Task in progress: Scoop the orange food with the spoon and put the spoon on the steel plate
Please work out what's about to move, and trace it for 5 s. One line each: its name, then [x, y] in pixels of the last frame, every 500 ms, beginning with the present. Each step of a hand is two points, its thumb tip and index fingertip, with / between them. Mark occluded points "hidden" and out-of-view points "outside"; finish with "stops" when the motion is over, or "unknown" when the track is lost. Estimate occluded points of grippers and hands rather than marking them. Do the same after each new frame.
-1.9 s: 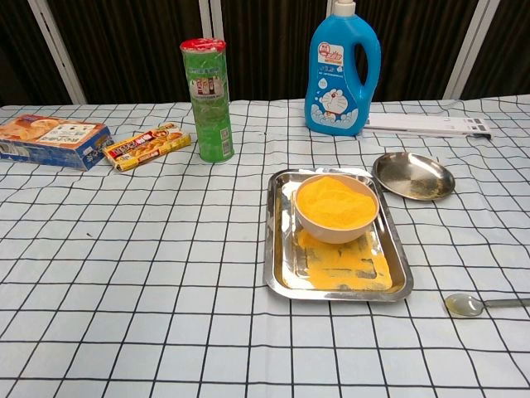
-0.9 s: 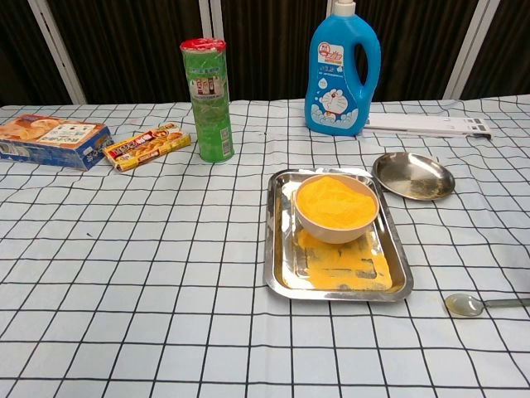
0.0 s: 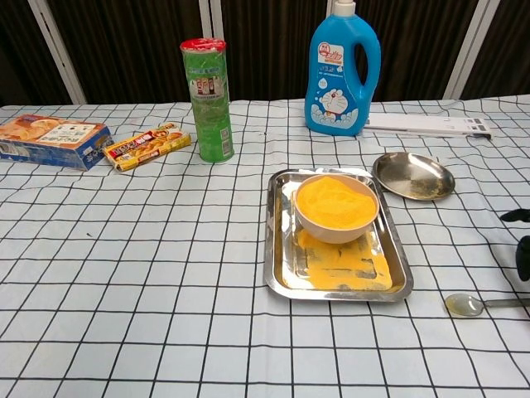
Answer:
clear plastic spoon: [493, 304] [493, 304] [493, 304] [491, 303] [476, 238] [446, 188] [402, 190] [383, 192] stops
right robot hand: [528, 295]/[524, 278] [528, 306]/[526, 289] [528, 314]/[528, 298] [528, 313]/[528, 299] [516, 248]/[514, 237] [485, 197]/[484, 188] [438, 195]/[437, 188] [418, 193]/[418, 188] [421, 198]/[410, 184] [434, 202]/[410, 164] [452, 190]/[426, 148]

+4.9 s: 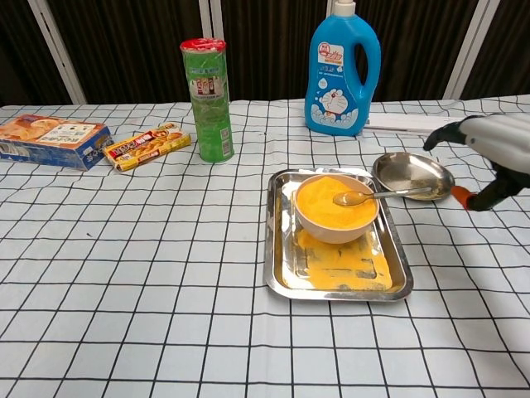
right robot hand: [452, 190]/[426, 148] outside outside [440, 183]/[440, 177] [421, 184]/[422, 176] [401, 191]/[402, 179] [394, 196]/[397, 183] [394, 198]/[397, 185] [394, 199]/[397, 186] [395, 200]/[399, 189] [397, 199]/[405, 191]

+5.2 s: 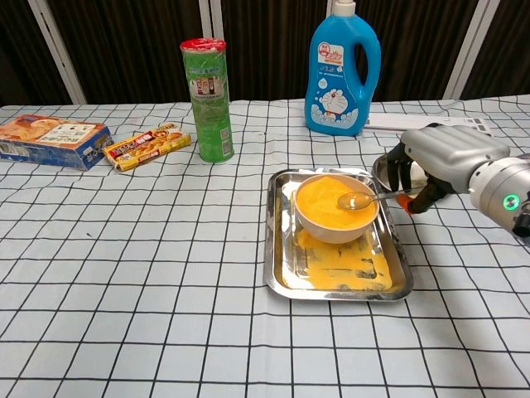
clear plastic spoon: [384, 196] [387, 197] [389, 187] [395, 172] [388, 164] [391, 166] [389, 171] [382, 175] [375, 182] [363, 178] [378, 176]
right robot hand: [398, 198]/[407, 192] [401, 199]/[413, 195] [406, 188]/[420, 183] [413, 170]/[428, 161] [406, 158]/[417, 150] [405, 163]/[413, 153] [403, 168]/[412, 158] [396, 172]/[404, 163] [389, 179]/[397, 169] [377, 175]/[385, 165] [393, 172]/[401, 163]

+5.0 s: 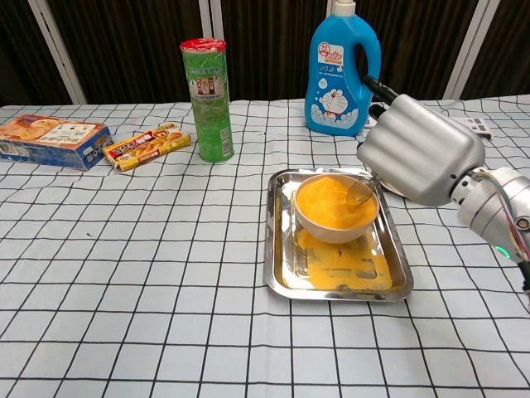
clear plastic spoon: [378, 176] [369, 183] [364, 179] [357, 178] [354, 184] [360, 187] [365, 177] [357, 182] [353, 187] [367, 181] [378, 174]
right robot hand: [393, 172]/[401, 163] [383, 180]/[391, 170] [379, 175]/[388, 165] [371, 175]/[380, 165] [368, 181]/[377, 171] [373, 184]/[383, 174] [380, 174]/[389, 164] [372, 179]/[381, 169] [367, 184]/[376, 174] [381, 178]/[389, 168] [392, 171]/[400, 161]

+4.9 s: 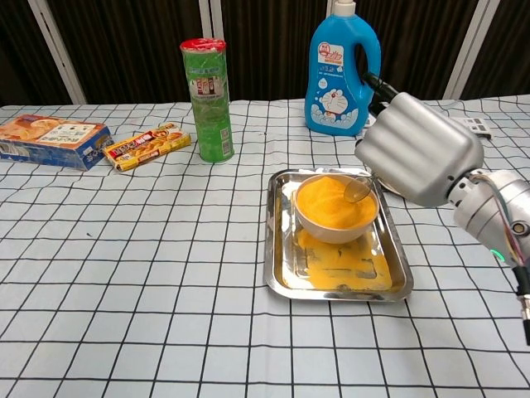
clear plastic spoon: [376, 174] [386, 174] [378, 189] [377, 179] [378, 177] [377, 188] [376, 173] [379, 175] [393, 145] [468, 145] [443, 168]
right robot hand: [390, 171]/[398, 161] [401, 171]/[409, 161] [392, 186]/[400, 176] [390, 175]/[398, 165] [392, 174]/[400, 164] [389, 185]/[397, 176] [390, 170]/[398, 160] [392, 171]/[400, 161] [407, 145]/[419, 133] [489, 139]/[485, 131] [457, 168]/[455, 158]

